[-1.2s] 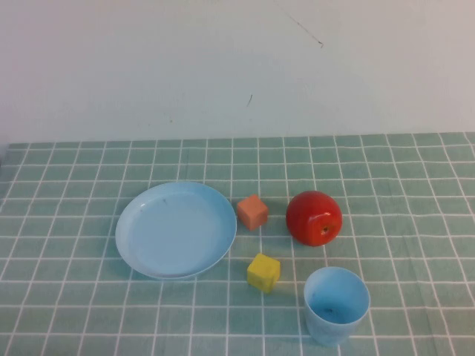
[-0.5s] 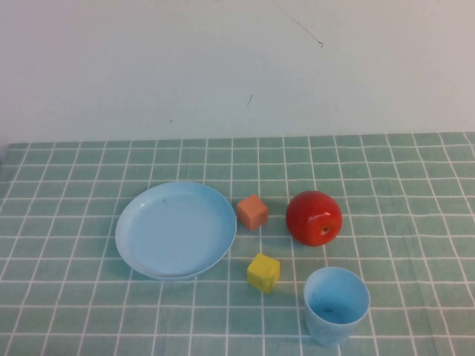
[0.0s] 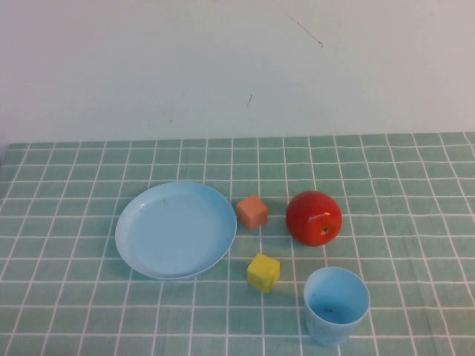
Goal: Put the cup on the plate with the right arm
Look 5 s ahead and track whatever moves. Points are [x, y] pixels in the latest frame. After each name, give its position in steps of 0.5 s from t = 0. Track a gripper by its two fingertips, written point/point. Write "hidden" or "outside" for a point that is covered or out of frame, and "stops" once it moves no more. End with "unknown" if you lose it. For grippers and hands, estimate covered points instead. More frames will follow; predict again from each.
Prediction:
light blue cup: [336, 306] [336, 306] [336, 306] [336, 306] [336, 306] [336, 306] [336, 306] [322, 283] [252, 198] [199, 216] [192, 219]
robot's right gripper: outside outside outside outside outside [412, 266]/[412, 266] [341, 271]/[359, 253] [341, 275]/[343, 272] [263, 151]/[264, 151] [208, 196]/[209, 195] [200, 202]/[209, 192]

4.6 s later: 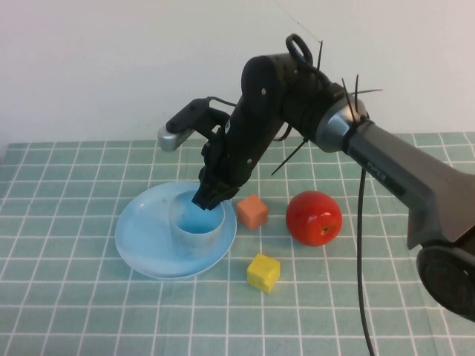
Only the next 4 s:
robot's right gripper: [207, 202]/[208, 201] [199, 195]/[208, 185] [237, 79]/[237, 79] [351, 154]/[351, 153] [444, 294]/[444, 294] [446, 238]/[446, 237] outside outside outside

